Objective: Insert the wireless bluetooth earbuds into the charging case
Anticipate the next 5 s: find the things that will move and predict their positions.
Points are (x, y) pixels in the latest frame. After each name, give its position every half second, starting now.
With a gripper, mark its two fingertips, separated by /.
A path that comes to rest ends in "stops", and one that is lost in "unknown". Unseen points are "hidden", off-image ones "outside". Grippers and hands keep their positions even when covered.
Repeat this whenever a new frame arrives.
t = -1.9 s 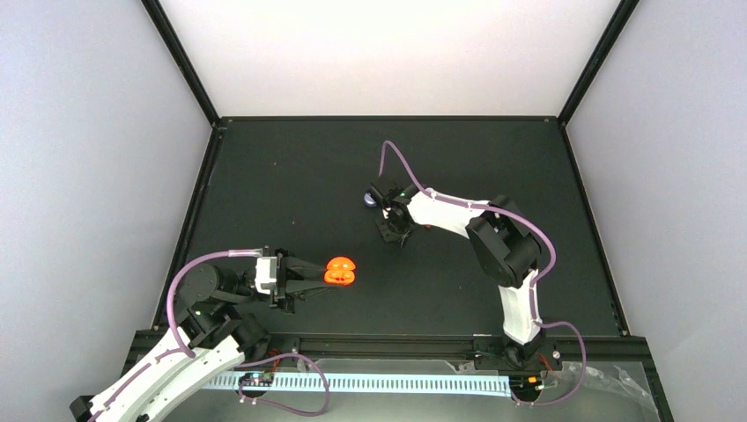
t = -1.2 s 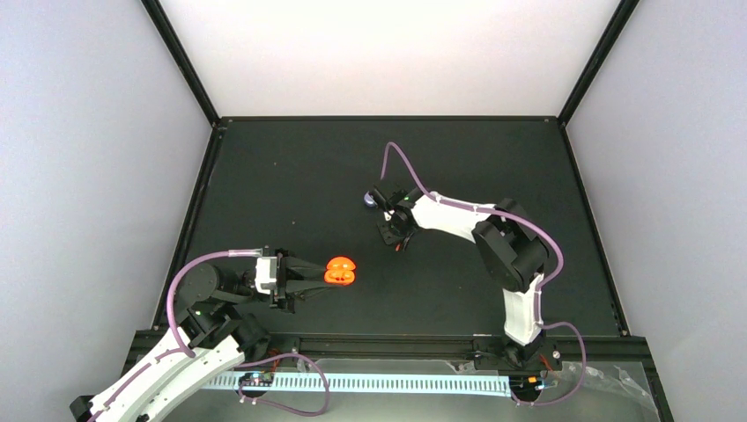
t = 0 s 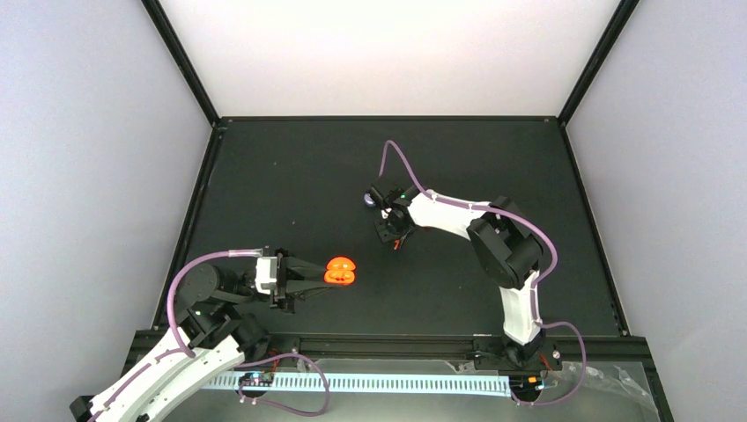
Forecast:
right gripper: (386, 242)/(399, 248) (379, 249)/(391, 254) (387, 249)/(403, 253) (384, 245)/(398, 249) (380, 241)/(394, 245) (380, 242)/(393, 246) (384, 241)/(394, 245) (389, 243)/(395, 245) (390, 244)/(396, 245) (391, 244)/(397, 246) (397, 229)/(405, 239)

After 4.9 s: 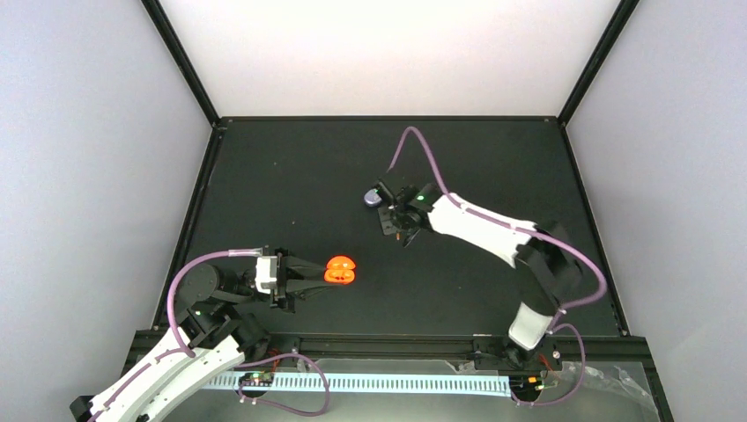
orange charging case: (340, 270) (352, 259) (360, 239) (355, 225) (345, 221) (342, 220) stops
orange earbud: (398, 237) (408, 193) (402, 196) (382, 209) (360, 218) (350, 218) stops
left gripper: (341, 270)/(343, 284) (352, 260)/(356, 274) (360, 240)/(363, 253) (356, 228)/(360, 241) (347, 224)/(353, 237) stops
right gripper: (396, 235)/(404, 245) (406, 189)/(411, 201) (400, 191)/(400, 205) (381, 204)/(380, 218) (361, 212)/(358, 225) (351, 211)/(347, 225) stops

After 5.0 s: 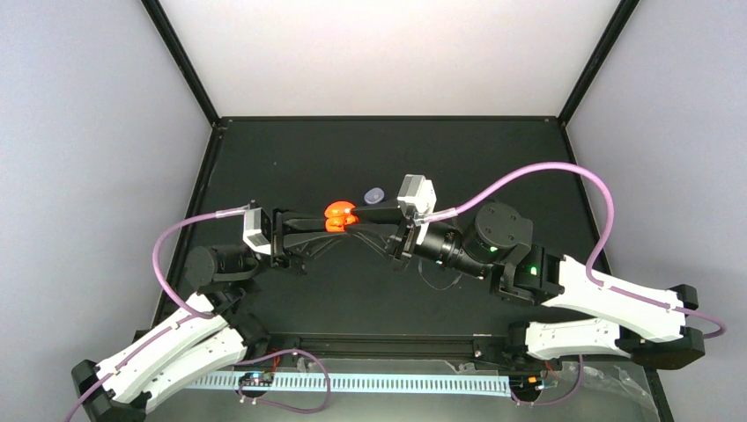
orange charging case: (341, 217) (341, 217) (341, 217) (343, 215) (342, 217) (342, 217) (342, 217) (341, 219) (337, 222) (329, 237) (328, 242)
orange earbud: (350, 219) (349, 218) (348, 218) (350, 219) (349, 220) (349, 221) (349, 222) (348, 222) (344, 225) (336, 240) (335, 245)
left gripper: (343, 220)/(349, 233) (343, 220)/(349, 233) (343, 220)/(349, 233) (344, 218)/(349, 231) (343, 220)/(349, 233) (343, 220)/(349, 233) (343, 221)/(349, 233) (342, 221)/(348, 234) (338, 225)/(344, 238) (330, 240)/(335, 252) (329, 245)/(333, 258)
right gripper: (351, 211)/(347, 227) (349, 209)/(342, 225) (345, 208)/(337, 225) (352, 203)/(337, 234) (366, 189)/(349, 228) (376, 184)/(353, 226) (378, 185)/(352, 226) (381, 183)/(352, 224) (403, 174)/(371, 210) (405, 191)/(418, 210) (412, 208)/(430, 225)

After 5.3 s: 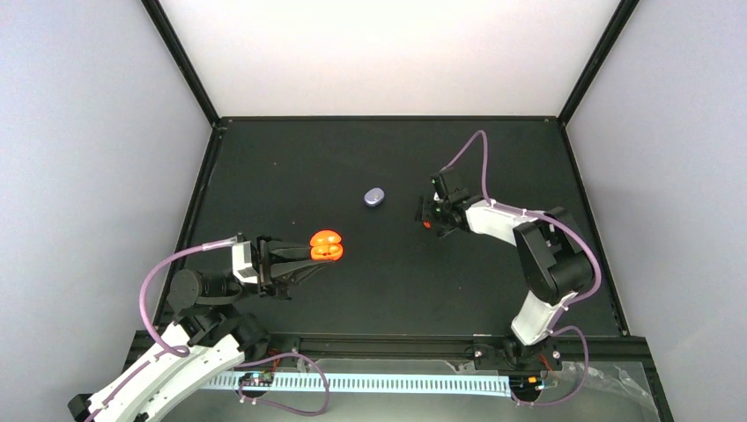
orange earbud: (427, 224) (424, 225) (412, 228) (412, 227) (412, 227) (412, 227) (412, 228) (412, 228) (413, 228) (414, 228) (417, 216)
right gripper: (417, 219)/(438, 235) (409, 221)/(433, 237) (391, 223)/(422, 238) (405, 213)/(420, 229) (403, 220)/(416, 232) (404, 223)/(414, 230) (406, 223)/(414, 229) (408, 224)/(414, 228) (409, 224)/(415, 228) (410, 223)/(417, 228) (414, 211)/(420, 218)

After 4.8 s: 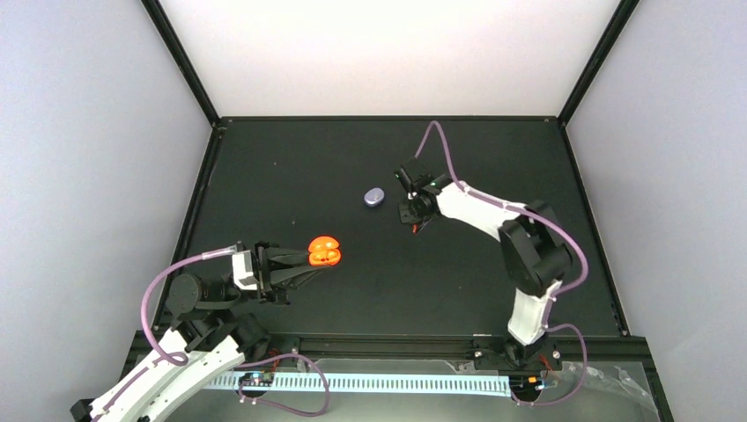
orange charging case: (324, 252) (344, 236) (362, 220) (359, 218) (353, 218) (350, 218) stops
orange earbud: (331, 254) (351, 238) (369, 222) hidden hidden hidden hidden hidden hidden hidden hidden
orange earbud: (414, 227) (422, 193) (425, 164) (385, 186) (344, 208) (341, 215) stops
left gripper: (326, 253)/(331, 266) (344, 237)/(349, 250) (362, 221)/(367, 234) (359, 220)/(365, 233) (354, 220)/(360, 233) (351, 220)/(357, 233) stops
right gripper: (411, 223)/(418, 228) (421, 187)/(423, 196) (425, 157)/(423, 168) (385, 179)/(381, 189) (345, 201)/(340, 212) (343, 208)/(336, 219) stops

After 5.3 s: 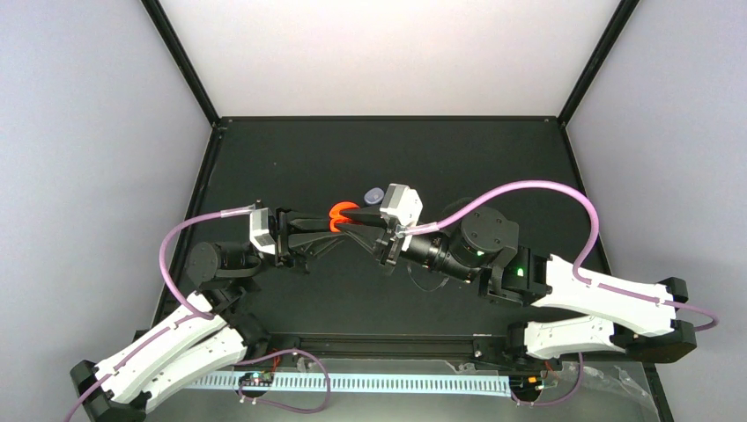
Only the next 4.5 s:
orange earbud: (338, 218) (340, 218) hidden hidden hidden hidden hidden hidden hidden (337, 307)
right gripper: (341, 211)/(335, 224) (342, 209)/(336, 225) (340, 207)/(333, 221) (339, 205)/(331, 218) (340, 202)/(331, 215) (342, 198)/(332, 211) (345, 194)/(334, 207) (346, 193)/(335, 207) (353, 188)/(342, 204) (381, 174)/(367, 190)

